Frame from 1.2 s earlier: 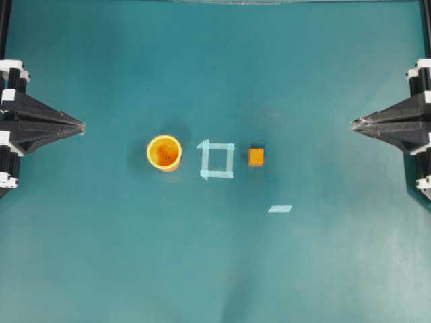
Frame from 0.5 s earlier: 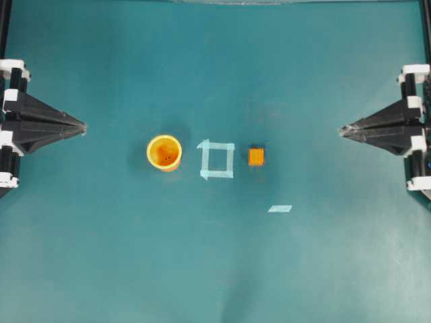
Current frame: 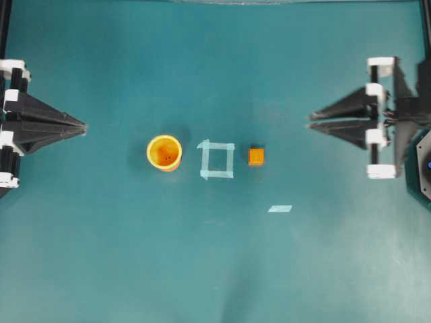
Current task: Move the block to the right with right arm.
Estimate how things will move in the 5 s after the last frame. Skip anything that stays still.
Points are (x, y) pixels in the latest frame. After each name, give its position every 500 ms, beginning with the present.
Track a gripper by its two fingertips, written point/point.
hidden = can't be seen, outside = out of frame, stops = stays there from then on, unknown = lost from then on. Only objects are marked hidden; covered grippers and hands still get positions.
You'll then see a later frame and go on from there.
orange block: (256, 157) (256, 157) (256, 157) (256, 157) (256, 156) (257, 154) (260, 151) (268, 144) (277, 137) (304, 135) (343, 135)
right gripper: (309, 117)/(308, 126) (273, 112)/(271, 135) (256, 122)/(253, 143) (250, 138)/(248, 158) (250, 144)/(248, 164) (251, 143)/(248, 163) (254, 141)/(251, 160) (263, 133)/(260, 153) (272, 126)/(269, 146) (298, 123)/(296, 145) (338, 123)/(336, 145)

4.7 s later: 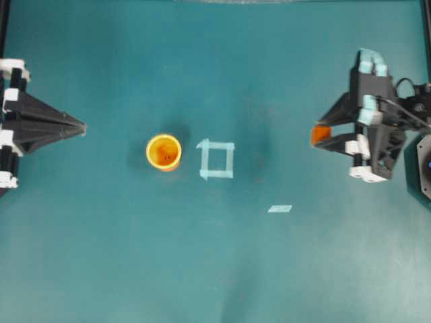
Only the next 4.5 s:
orange block: (321, 135) (361, 135) (384, 139) (398, 140) (410, 140) (418, 141) (422, 141) stops
right gripper: (316, 123)/(314, 145) (356, 123)/(354, 146) (379, 127)/(376, 149) (393, 127)/(391, 150) (406, 127)/(403, 150) (415, 128)/(411, 152) (419, 129)/(415, 152) stops

